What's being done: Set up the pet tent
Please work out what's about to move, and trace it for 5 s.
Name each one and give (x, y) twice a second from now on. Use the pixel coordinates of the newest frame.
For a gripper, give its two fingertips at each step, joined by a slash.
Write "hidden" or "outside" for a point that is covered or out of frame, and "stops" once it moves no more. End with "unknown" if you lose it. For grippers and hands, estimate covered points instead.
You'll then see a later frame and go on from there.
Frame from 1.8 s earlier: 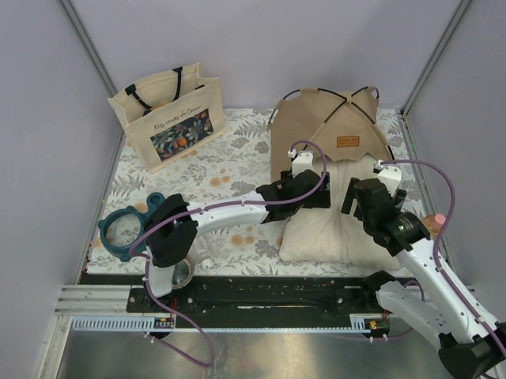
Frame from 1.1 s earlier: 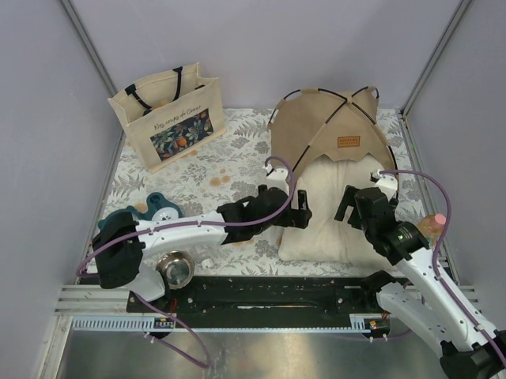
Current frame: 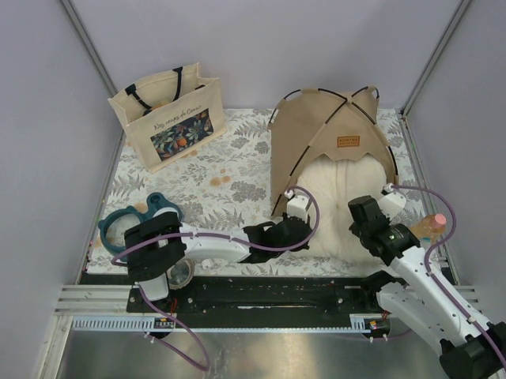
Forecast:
white fluffy cushion: (342, 205) (342, 190) (341, 183) (341, 175) (339, 171) stops
robot's left gripper: (312, 231)/(312, 231) (327, 204)/(327, 204) (329, 191)/(329, 191) (325, 176)/(325, 176) (325, 169)/(325, 169) (311, 172)/(332, 179) (307, 178)/(333, 183) (286, 194)/(307, 199) (273, 194)/(296, 199) (261, 196)/(288, 201) (242, 202)/(269, 205)
robot's right gripper: (360, 224)/(360, 224) (356, 199)/(356, 199) (352, 186)/(352, 186) (354, 172)/(354, 172) (349, 164)/(349, 164) (344, 162)/(360, 172) (348, 184)/(368, 196) (333, 187)/(340, 191) (331, 174)/(347, 183) (354, 181)/(364, 188) (353, 179)/(359, 183)

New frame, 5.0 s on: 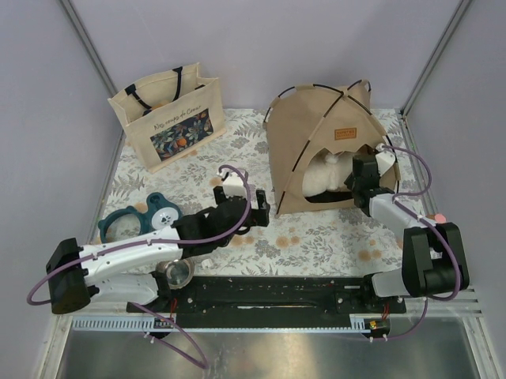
teal pet feeder base: (140, 226) (140, 226) (140, 226) (140, 226) (142, 225) (153, 215) (181, 201) (198, 195) stops
clear plastic bottle: (198, 243) (198, 243) (198, 243) (198, 243) (198, 243) (201, 243) (212, 245) (228, 247) (245, 247) (261, 247) (245, 231)
robot's left gripper: (241, 202)/(268, 205) (228, 203)/(256, 204) (196, 211)/(225, 206) (157, 218)/(180, 201) (168, 210)/(182, 200) (181, 200)/(185, 198) (219, 198)/(222, 197) (223, 198)/(238, 197) (234, 226)/(259, 228) (247, 240)/(273, 243) (246, 229)/(264, 230)
robot's right gripper: (353, 177)/(359, 181) (357, 170)/(373, 182) (337, 188)/(357, 197) (315, 205)/(330, 209) (300, 216)/(315, 219) (298, 217)/(312, 220) (300, 222)/(314, 225) (301, 225)/(316, 228) (298, 230)/(312, 231) (297, 234)/(314, 235) (298, 223)/(317, 222)

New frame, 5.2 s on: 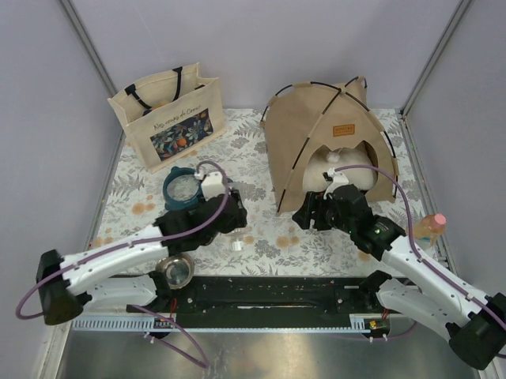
teal pet feeder base: (198, 195) (198, 195) (199, 195) (203, 195) (209, 208) (212, 231) stops
clear plastic bottle: (233, 218) (198, 213) (183, 212) (186, 212) (187, 211) (189, 210) (197, 209) (212, 207) (227, 206) (243, 221) (249, 232)
robot's left gripper: (226, 213)/(245, 212) (180, 205)/(200, 201) (174, 210)/(194, 206) (176, 210)/(197, 207) (178, 210)/(198, 207) (177, 210)/(198, 206) (189, 209)/(209, 207) (218, 200)/(237, 202) (219, 195)/(236, 202) (245, 222)/(257, 236) (245, 228)/(256, 244)
robot's right gripper: (293, 217)/(311, 216) (238, 189)/(255, 181) (227, 185)/(240, 176) (232, 182)/(242, 177) (248, 207)/(263, 201) (240, 224)/(259, 216) (258, 233)/(268, 228) (261, 238)/(273, 232) (265, 231)/(283, 217) (256, 205)/(277, 192) (247, 214)/(270, 207)

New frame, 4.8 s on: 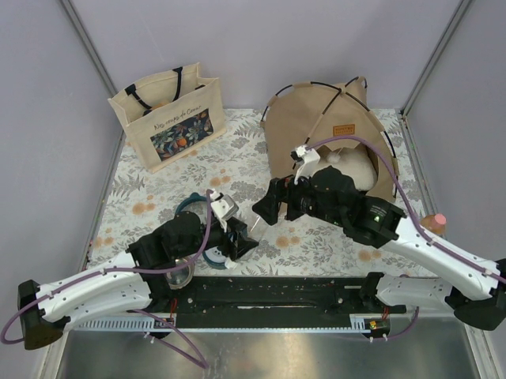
teal pet feeder base: (212, 231) (212, 231) (212, 231) (212, 231) (212, 229) (212, 224) stops
clear plastic bottle: (250, 231) (248, 233) (245, 229) (240, 218) (238, 210) (237, 205) (239, 201) stops
robot's left gripper: (247, 227)/(258, 242) (244, 229)/(254, 245) (238, 221)/(255, 243) (196, 214)/(221, 221) (188, 221)/(215, 223) (186, 221)/(214, 223) (185, 221)/(212, 222) (183, 220)/(211, 222) (182, 220)/(211, 221) (179, 218)/(207, 219) (177, 219)/(205, 219)
robot's right gripper: (254, 207)/(277, 196) (242, 219)/(263, 214) (244, 219)/(261, 216) (240, 204)/(258, 197) (238, 198)/(256, 189) (233, 196)/(251, 185) (235, 193)/(253, 180) (234, 193)/(252, 180) (230, 201)/(250, 185) (234, 201)/(257, 182) (245, 207)/(264, 196)

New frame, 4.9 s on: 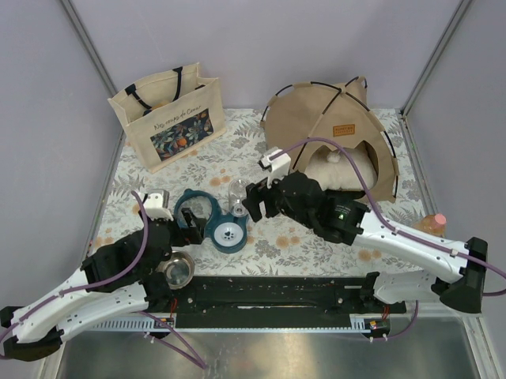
teal pet feeder base: (211, 220) (211, 220) (211, 220) (213, 207) stops
clear plastic bottle: (239, 197) (239, 197) (239, 197) (233, 195) (235, 205) stops
steel bowl: (176, 269) (176, 269) (176, 269) (176, 269) (176, 269) (179, 261) (181, 243) (187, 223) (193, 203) (196, 199) (196, 198)
robot's left gripper: (177, 219)/(205, 219) (182, 233)/(208, 228) (178, 249)/(203, 238) (177, 252)/(201, 239) (179, 254)/(202, 242) (191, 251)/(196, 248) (195, 231)/(195, 231) (202, 190)/(202, 190) (205, 188)/(206, 188) (203, 193)/(221, 188) (212, 206)/(238, 203)
robot's right gripper: (243, 202)/(264, 188) (244, 251)/(256, 247) (225, 255)/(230, 254) (239, 231)/(244, 231) (242, 229)/(251, 228) (249, 222)/(259, 221) (257, 220)/(268, 219) (262, 221)/(274, 221) (265, 223)/(277, 222) (266, 225)/(281, 224) (262, 224)/(283, 220)

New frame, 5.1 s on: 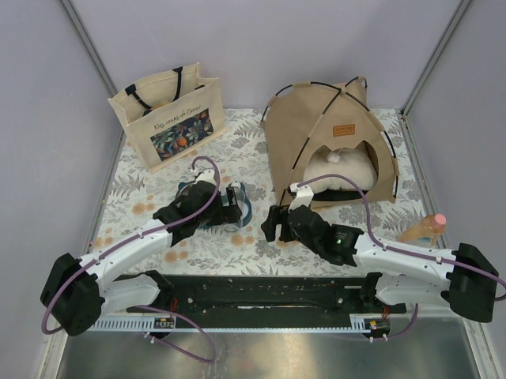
clear plastic bottle: (234, 208) (236, 208) (240, 206) (240, 205) (238, 221) (238, 225) (237, 226) (241, 222) (244, 215) (244, 209) (245, 205)
robot's left gripper: (215, 214)/(240, 212) (226, 217)/(249, 214) (232, 214)/(247, 212) (232, 213)/(244, 217) (231, 226)/(240, 235) (232, 229)/(240, 239) (231, 229)/(239, 239) (220, 214)/(237, 225) (216, 212)/(229, 210) (225, 211)/(236, 210) (228, 216)/(241, 214)
robot's right gripper: (263, 225)/(284, 221) (265, 225)/(286, 221) (264, 229)/(286, 223) (267, 219)/(287, 217) (263, 198)/(280, 198) (251, 194)/(265, 196) (252, 191)/(257, 193) (259, 192)/(264, 195) (275, 190)/(276, 195) (276, 188)/(276, 195) (280, 187)/(280, 194)

